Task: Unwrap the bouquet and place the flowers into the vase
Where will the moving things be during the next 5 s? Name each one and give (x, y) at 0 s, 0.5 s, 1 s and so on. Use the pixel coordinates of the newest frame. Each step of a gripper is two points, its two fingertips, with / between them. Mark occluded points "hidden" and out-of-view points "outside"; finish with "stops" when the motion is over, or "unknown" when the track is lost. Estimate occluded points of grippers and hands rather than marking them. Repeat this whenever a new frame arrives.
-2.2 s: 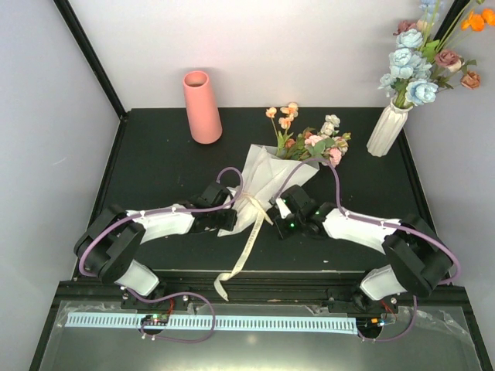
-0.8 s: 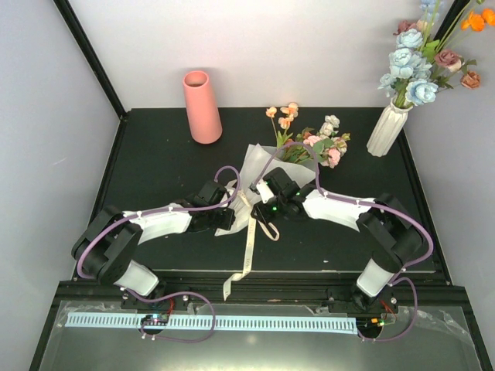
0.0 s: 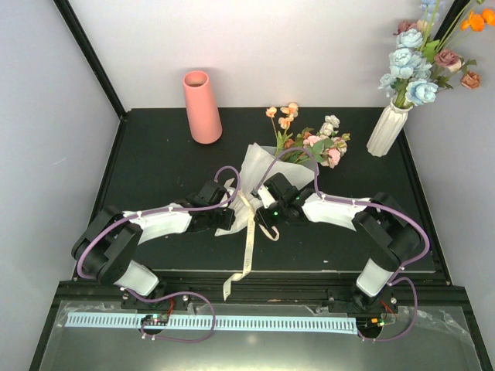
cream ribbon: (250, 230) (254, 228) (256, 223) (254, 221) (251, 220) (251, 220) (259, 214) (273, 209) (282, 209) (279, 214) (278, 215)
robot's left gripper: (231, 219)/(234, 219) (230, 218)/(233, 219) (229, 218)/(231, 218) (229, 218)/(232, 219) (229, 218)/(232, 219) (229, 219)/(232, 219) (228, 219)/(231, 220) (228, 219)/(231, 220) (228, 219)/(231, 220) (221, 214)/(235, 218) (210, 199)/(234, 207)
robot's right gripper: (255, 220)/(258, 218) (267, 222)/(267, 222) (301, 220)/(301, 220) (280, 220)/(294, 216) (249, 204)/(262, 197) (253, 208)/(255, 206) (269, 201)/(269, 201) (319, 180)/(319, 180) (367, 188)/(371, 191) (337, 185)/(361, 201) (323, 190)/(347, 203)

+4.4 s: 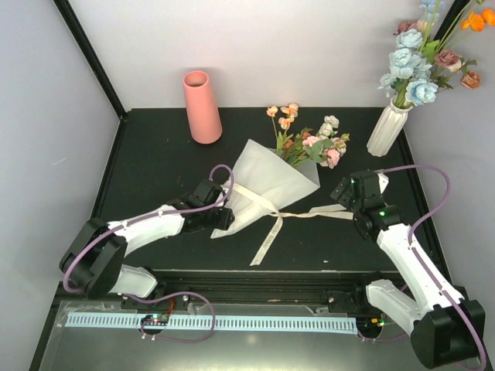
cream ribbon: (279, 214) (278, 215) (278, 215) (277, 216) (283, 216) (290, 216) (285, 214) (264, 210) (252, 210) (245, 210) (238, 210)
white wrapping paper: (265, 185) (266, 190) (267, 196) (268, 202) (272, 212) (277, 222) stops
robot's left gripper: (223, 216)/(234, 219) (210, 199)/(235, 207) (241, 222)/(256, 241) (212, 189)/(234, 203) (196, 208)/(215, 213) (205, 221)/(219, 224) (208, 221)/(209, 221) (182, 168)/(182, 168) (153, 150)/(181, 154) (166, 154)/(200, 158) (166, 173)/(196, 168)
robot's right gripper: (340, 186)/(366, 203) (326, 191)/(350, 205) (297, 198)/(319, 205) (323, 178)/(349, 181) (298, 189)/(320, 190) (296, 193)/(318, 194) (298, 193)/(322, 194) (298, 194)/(322, 195) (296, 199)/(321, 198) (289, 196)/(313, 196) (284, 196)/(307, 196)

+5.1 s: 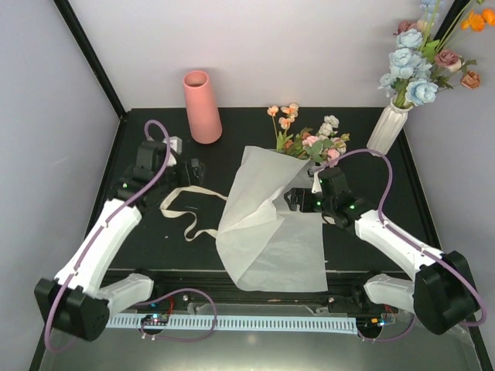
white wrapping paper: (275, 223) (274, 222) (274, 221) (267, 215) (256, 207) (246, 209) (240, 212) (234, 216) stops
robot's left gripper: (178, 170)/(205, 167) (250, 170)/(270, 185) (269, 183)/(284, 197) (266, 181)/(266, 181) (179, 161)/(189, 162) (138, 171)/(168, 162) (138, 164)/(171, 159) (138, 163)/(171, 161) (144, 167)/(177, 166) (161, 163)/(191, 166) (221, 151)/(243, 158)
robot's right gripper: (285, 196)/(308, 196) (310, 173)/(340, 176) (318, 183)/(348, 188) (313, 185)/(342, 189) (285, 191)/(310, 191) (253, 193)/(276, 189) (198, 230)/(219, 217) (185, 252)/(203, 238) (185, 248)/(205, 234) (232, 176)/(258, 168) (289, 165)/(316, 168)

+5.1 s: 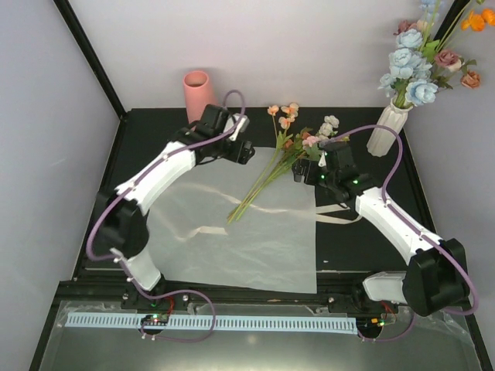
orange poppy stem: (271, 155) (271, 155) (271, 155) (275, 154) (275, 125) (275, 95) (236, 44) (174, 11) hidden (170, 2) (158, 20)
robot's left gripper: (234, 146)/(254, 153) (262, 146)/(274, 152) (266, 162)/(274, 166) (271, 165)/(272, 165) (271, 161)/(272, 161) (268, 122)/(269, 123) (236, 76)/(238, 77) (182, 33)/(183, 33) (172, 3)/(174, 3) (175, 15)/(177, 15) (167, 31)/(175, 31)
robot's right gripper: (293, 167)/(319, 171) (296, 167)/(322, 173) (297, 168)/(322, 174) (297, 168)/(322, 174) (297, 167)/(323, 174) (291, 171)/(315, 175) (288, 170)/(311, 173) (287, 171)/(310, 174) stops

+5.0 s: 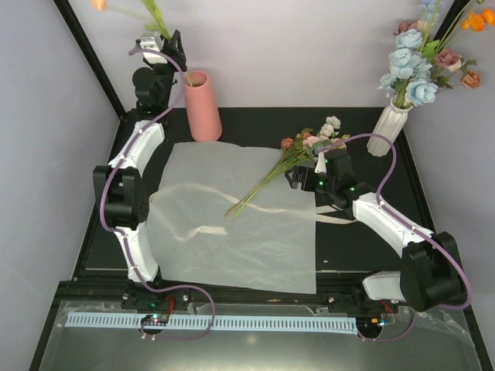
orange poppy stem: (157, 22) (161, 59) (165, 64) (181, 73) stops
pink peony stem: (298, 165) (298, 165) (298, 165) (298, 165) (298, 165) (298, 165) (298, 164) (297, 166) (295, 170) (290, 170) (270, 151)
robot's left gripper: (165, 33)/(177, 32) (165, 77)/(187, 66) (155, 108)/(176, 93) (156, 159)/(180, 147) (156, 194)/(182, 185) (159, 200)/(184, 191) (160, 200)/(184, 191) (160, 200)/(184, 191) (160, 200)/(184, 192) (160, 200)/(184, 192) (180, 188)/(198, 184)
robot's right gripper: (286, 173)/(309, 176) (286, 175)/(309, 178) (287, 171)/(309, 178) (282, 168)/(301, 177) (278, 168)/(292, 176) (279, 168)/(288, 173) (280, 170)/(285, 172) (282, 170)/(284, 171) (289, 161)/(291, 162) (287, 184)/(289, 184) (271, 167)/(272, 166)

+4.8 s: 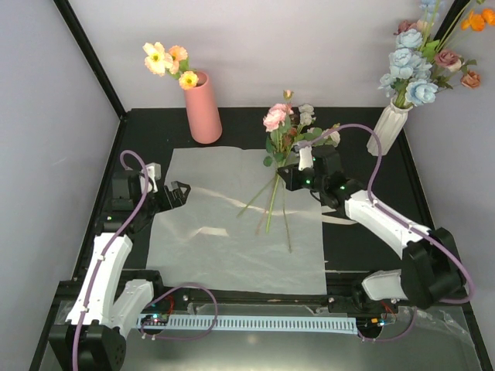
orange poppy stem: (181, 77) (181, 77) (181, 77) (181, 77) (181, 77) (181, 77) (170, 66) (162, 62) (157, 60) (154, 58) (154, 56)
pink peony stem: (279, 154) (251, 145) (231, 144) (226, 145) (221, 118) (210, 62) (172, 14) (168, 10) (178, 18) (187, 35) (185, 51)
robot's left gripper: (166, 195)/(189, 187) (208, 180)/(219, 187) (231, 171)/(237, 181) (237, 168)/(238, 169) (233, 153)/(234, 155) (223, 87)/(225, 88) (173, 17)/(175, 18) outside (181, 14)/(183, 15) (194, 43)/(197, 43) (185, 51)/(209, 53)
robot's right gripper: (279, 170)/(280, 170) (250, 174)/(251, 173) (236, 179)/(237, 178) (233, 183)/(234, 182) (244, 183)/(263, 164) (258, 179)/(282, 163) (263, 178)/(288, 163) stops

